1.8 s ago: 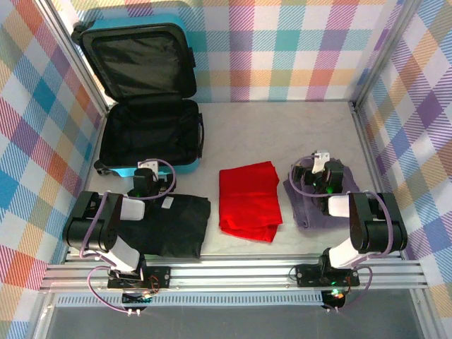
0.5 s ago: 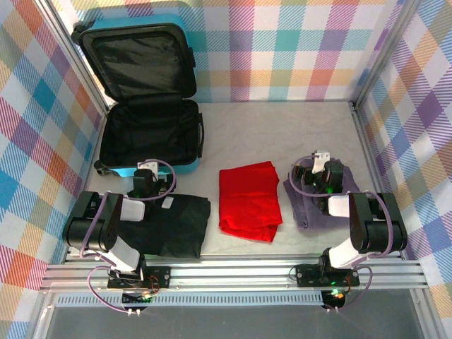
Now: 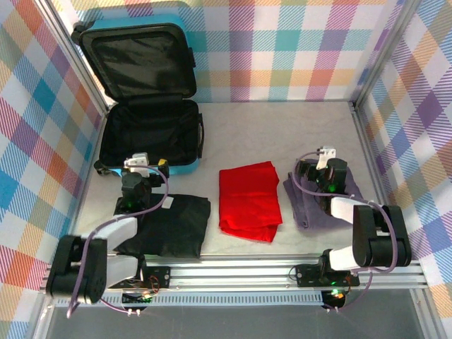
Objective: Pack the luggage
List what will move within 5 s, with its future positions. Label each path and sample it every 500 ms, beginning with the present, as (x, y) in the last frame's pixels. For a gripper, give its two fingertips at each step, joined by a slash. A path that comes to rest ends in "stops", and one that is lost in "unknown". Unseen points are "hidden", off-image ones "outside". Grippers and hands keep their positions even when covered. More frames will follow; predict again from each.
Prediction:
folded black garment: (160, 225) (160, 225) (160, 225) (160, 225) (160, 225) (164, 222) (172, 214) (183, 202) (196, 200) (214, 199) (218, 198)
folded red garment: (249, 201) (249, 201) (249, 201) (249, 201) (249, 201) (249, 201) (251, 200) (257, 190) (259, 163) (264, 152) (266, 151)
robot's left gripper: (136, 163)/(161, 161) (113, 145)/(141, 136) (161, 143)/(186, 137) (202, 187)/(226, 187) (192, 200)/(215, 200) (166, 230)/(191, 228) (184, 216)/(207, 215) (191, 207)/(213, 205) (202, 207)/(224, 205) (230, 202)/(252, 201) (184, 198)/(208, 192)
robot's right gripper: (302, 159)/(325, 160) (307, 136)/(331, 139) (281, 162)/(302, 166) (271, 186)/(289, 191) (261, 193)/(277, 196) (242, 202)/(258, 202) (233, 199)/(249, 199) (246, 183)/(261, 187) (244, 151)/(258, 155) (258, 137)/(273, 142) (256, 182)/(272, 186)

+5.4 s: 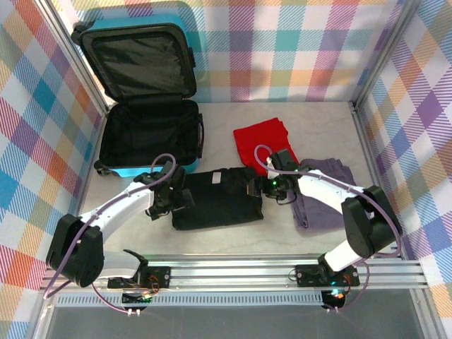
folded black garment: (218, 198) (218, 198) (217, 198) (215, 196) (214, 188) (212, 175) (198, 156) (177, 141) (164, 136) (158, 137) (152, 139)
robot's left gripper: (162, 213)/(187, 204) (170, 219)/(192, 210) (172, 219)/(189, 212) (186, 209)/(189, 208) (185, 196)/(186, 195) (178, 174)/(180, 173) (167, 152)/(168, 152) (151, 135)/(152, 135) (130, 127)/(132, 126) (128, 132)/(129, 131) (116, 134)/(125, 130)
robot's right gripper: (251, 192)/(266, 195) (246, 197)/(260, 198) (241, 201)/(252, 202) (242, 200)/(243, 200) (239, 188)/(240, 188) (236, 172)/(237, 172) (225, 154)/(226, 154) (201, 137)/(202, 137) (180, 125)/(181, 125) (177, 130)/(178, 130) (176, 132)/(183, 132)

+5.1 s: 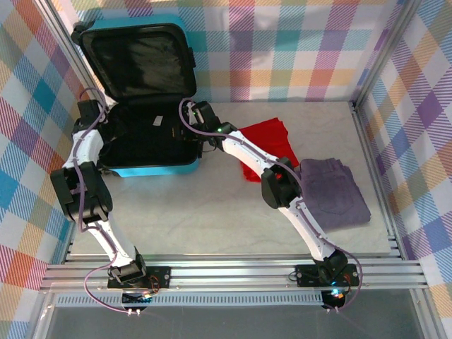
folded red garment: (266, 151) (266, 151) (266, 151) (266, 151) (266, 151) (266, 151) (266, 151) (265, 152) (262, 154) (260, 155) (255, 157)
robot's left gripper: (109, 135)/(120, 129) (106, 135)/(118, 127) (159, 127)/(172, 123) (178, 138)/(190, 134) (178, 129)/(191, 124) (218, 134)/(233, 132) (230, 162)/(243, 159) (234, 163)/(247, 159) (238, 160)/(251, 156) (242, 158)/(244, 158) (237, 156)/(238, 156)
robot's right gripper: (176, 132)/(185, 131) (185, 125)/(197, 125) (218, 116)/(231, 117) (256, 127)/(268, 129) (275, 127)/(287, 131) (279, 136)/(290, 141) (272, 149)/(283, 153) (264, 165)/(274, 168) (253, 168)/(263, 172) (256, 162)/(266, 166) (269, 152)/(279, 157)

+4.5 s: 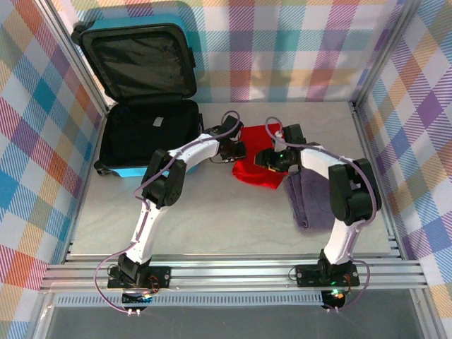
folded red garment: (260, 155) (255, 157) (253, 158) (252, 158) (252, 158) (249, 157) (242, 153) (225, 141) (206, 130) (183, 129) (168, 133)
robot's left gripper: (242, 158)/(244, 158) (237, 157)/(238, 156) (235, 157)/(236, 157) (235, 158)/(236, 158) (235, 159)/(236, 159) (233, 159)/(234, 159) (226, 146)/(227, 146) (218, 133)/(219, 133) (188, 122)/(189, 121) (163, 124)/(164, 123) (145, 133)/(145, 132)
robot's right gripper: (256, 163)/(266, 166) (269, 152)/(279, 157) (269, 156)/(279, 161) (265, 155)/(275, 159) (260, 155)/(270, 159) (260, 158)/(260, 158) (257, 150)/(257, 151) (246, 142)/(247, 143) (219, 125)/(220, 125) (196, 119)/(197, 119) (180, 127)/(181, 127)

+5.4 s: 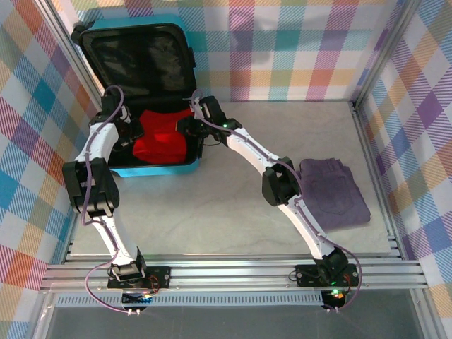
folded red garment: (162, 136) (154, 137) stops
folded purple trousers: (326, 195) (326, 195) (326, 195) (326, 195) (326, 195) (326, 195) (326, 195) (304, 186) (270, 172) stops
robot's left gripper: (139, 135)/(140, 135) (126, 143)/(134, 138) (118, 130)/(130, 123) (160, 128)/(172, 122) (173, 139)/(184, 134) (170, 129)/(181, 123) (168, 114)/(182, 108) (198, 143)/(212, 140) (217, 167)/(232, 166) (223, 172)/(237, 170) (230, 173)/(243, 171)
robot's right gripper: (177, 128)/(181, 129) (185, 122)/(192, 123) (197, 122)/(204, 123) (233, 135)/(240, 136) (271, 152)/(279, 154) (296, 164)/(311, 173) (294, 183)/(312, 195) (267, 168)/(281, 180) (250, 148)/(264, 158) (283, 163)/(299, 173) (286, 174)/(304, 183)

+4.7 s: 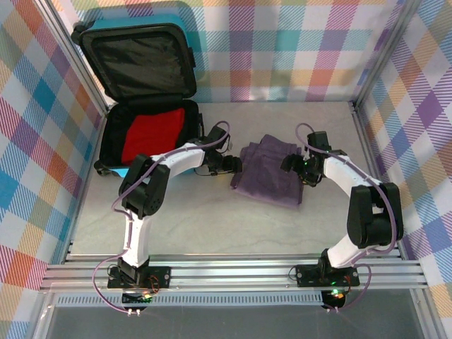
folded purple trousers: (270, 172) (270, 172) (270, 172) (270, 172) (267, 169) (262, 163) (252, 153) (225, 135) (194, 123) (170, 121) (158, 128)
robot's left gripper: (226, 173)/(240, 171) (232, 172)/(245, 171) (236, 170)/(249, 169) (244, 168)/(257, 167) (250, 170)/(252, 170) (246, 166)/(248, 166) (240, 150)/(242, 150) (210, 129)/(213, 129) (174, 124)/(176, 123) (149, 120)/(152, 119) (134, 128)/(136, 127)
robot's right gripper: (284, 169)/(302, 179) (287, 175)/(305, 184) (286, 176)/(303, 185) (283, 174)/(300, 183) (280, 174)/(287, 177) (275, 171)/(278, 172) (268, 154)/(270, 155) (242, 132)/(245, 133) (205, 121)/(207, 122) (182, 120)/(185, 121) (169, 128)/(172, 128)

